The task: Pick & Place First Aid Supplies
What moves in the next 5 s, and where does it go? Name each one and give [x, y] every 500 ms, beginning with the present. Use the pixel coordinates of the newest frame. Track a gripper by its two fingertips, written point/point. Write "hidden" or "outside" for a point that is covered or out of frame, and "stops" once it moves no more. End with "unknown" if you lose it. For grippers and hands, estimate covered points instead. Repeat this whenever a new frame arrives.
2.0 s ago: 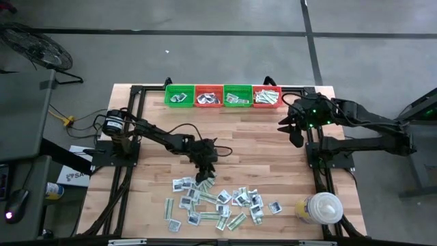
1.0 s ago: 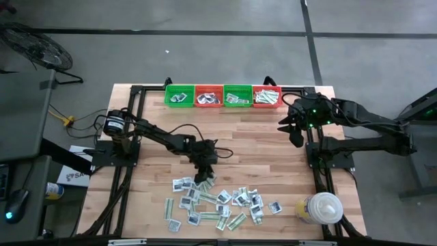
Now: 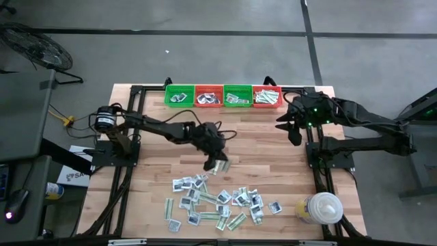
long wrapped bandage: [225, 165] [236, 145] [248, 124] [254, 111] [254, 111] [258, 108] [262, 97] [262, 90] [259, 91] stops
robot's left gripper: [228, 160]/[228, 160] [247, 129]/[247, 129] [254, 106]/[254, 106] [254, 107]/[254, 107] [253, 108]/[253, 108] [251, 99]/[252, 106] [228, 81]/[229, 91] [215, 71]/[216, 80] [210, 76]/[209, 84] [212, 93]/[210, 101] [212, 93]/[210, 101]
robot's right gripper: [275, 127]/[276, 121] [266, 122]/[267, 117] [259, 115]/[261, 110] [251, 118]/[252, 113] [252, 114]/[252, 114] [256, 112]/[256, 112] [264, 102]/[264, 102] [272, 91]/[272, 91] [272, 98]/[272, 98] stops

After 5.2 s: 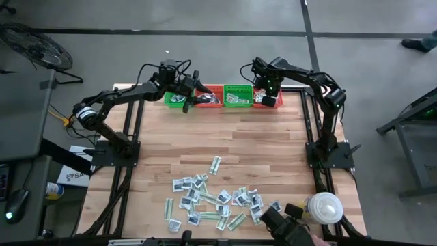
long wrapped bandage: [215, 165] [215, 165] [215, 165] [215, 165] [215, 165] [215, 165] [216, 164] [218, 164] [221, 155] [224, 144] [232, 132]
robot's left gripper: [212, 93]/[210, 101] [212, 96]/[209, 104] [211, 105]/[208, 112] [215, 130]/[211, 138] [216, 151]/[212, 159] [217, 154]/[214, 161] [218, 155]/[215, 162] [215, 158]/[213, 165] [213, 162]/[212, 162] [216, 152]/[216, 152] [234, 126]/[234, 126]
robot's right gripper: [274, 95]/[274, 95] [273, 97]/[275, 93] [271, 91]/[274, 87] [264, 95]/[267, 90] [260, 108]/[262, 102] [265, 129]/[267, 123] [265, 150]/[267, 144] [265, 151]/[267, 145] [265, 151]/[267, 145] [265, 150]/[267, 145] [255, 141]/[258, 135]

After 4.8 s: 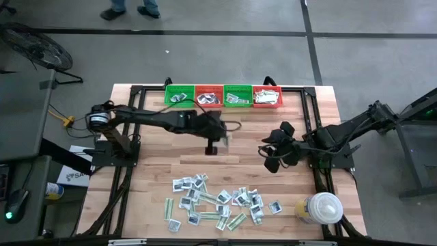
long wrapped bandage: [226, 137] [242, 124] [246, 120] [246, 119] [249, 118] [252, 116] [257, 110] [263, 93] [261, 92] [260, 94] [261, 96]
robot's left gripper: [226, 136]/[226, 136] [239, 121]/[239, 121] [242, 118]/[242, 118] [242, 117]/[242, 117] [242, 117]/[242, 117] [242, 113]/[243, 121] [228, 100]/[230, 109] [220, 92]/[221, 101] [210, 85]/[209, 93] [200, 76]/[200, 84] [196, 73]/[196, 81]
robot's right gripper: [259, 146]/[262, 141] [251, 135]/[254, 129] [247, 131]/[251, 122] [245, 125]/[247, 121] [246, 123]/[246, 123] [247, 121]/[247, 121] [260, 116]/[260, 116] [270, 98]/[270, 98] stops

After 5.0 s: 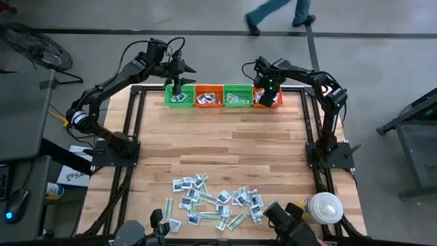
square alcohol wipe packet: [274, 207] [274, 207] [274, 207] [274, 207] [274, 207] [274, 207] [274, 207] [275, 207] [275, 208] [277, 209] [268, 190]
robot's left gripper: [196, 73]/[196, 81] [197, 73]/[196, 81] [196, 78]/[195, 86] [203, 90]/[202, 98] [214, 109]/[213, 118] [222, 133]/[222, 142] [221, 144]/[221, 154] stops
robot's right gripper: [270, 97]/[271, 96] [271, 93]/[274, 89] [267, 91]/[271, 87] [271, 117]/[273, 112] [272, 139]/[272, 133] [283, 174]/[283, 167] [280, 195]/[279, 189] [278, 203]/[277, 197] [276, 207]/[275, 203] [279, 207]/[279, 207] [270, 190]/[270, 190]

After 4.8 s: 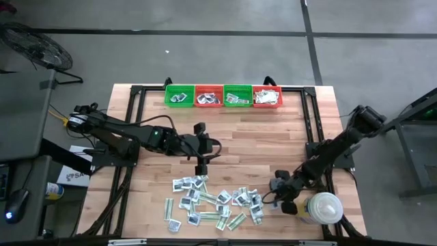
square alcohol wipe packet: [274, 205] [258, 168] [253, 128] [250, 124] [248, 121] [247, 120] [246, 119] [237, 108] [222, 91] [207, 73] [187, 84]
robot's left gripper: [220, 145]/[220, 155] [222, 139]/[223, 149] [238, 128]/[240, 138] [244, 119]/[246, 128] [245, 114]/[248, 123] [246, 115]/[248, 123] [245, 118]/[245, 118] [244, 114]/[244, 114] [223, 90]/[223, 90] [203, 72]/[203, 72] [184, 82]/[184, 82]
robot's right gripper: [275, 201]/[275, 201] [262, 167]/[262, 167] [256, 128]/[256, 128] [255, 119]/[255, 119] [251, 122]/[251, 122] [250, 119]/[250, 119] [250, 120]/[250, 120] [251, 122]/[254, 115] [260, 105]/[268, 96] [263, 85]/[272, 77] [260, 73]/[270, 66]

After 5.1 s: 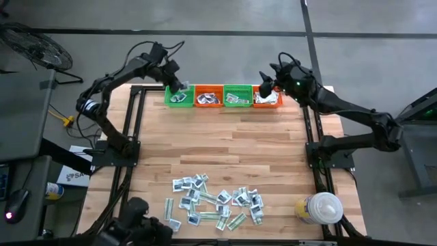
square alcohol wipe packet: [184, 86] [182, 95] [183, 97] stops
robot's left gripper: [183, 86]/[183, 86] [181, 95]/[182, 95] [181, 92]/[183, 94] [178, 91]/[179, 95] [178, 124]/[178, 130] [175, 159]/[174, 165] [174, 174]/[176, 179] [169, 187]/[174, 190] [173, 188]/[177, 190] [172, 185]/[175, 187] [172, 181]/[172, 181]
robot's right gripper: [259, 72]/[269, 65] [260, 68]/[270, 62] [260, 70]/[270, 64] [259, 76]/[268, 69] [263, 81]/[269, 72] [268, 83]/[273, 73] [265, 88]/[270, 77] [263, 93]/[267, 82] [262, 96]/[265, 85] stops

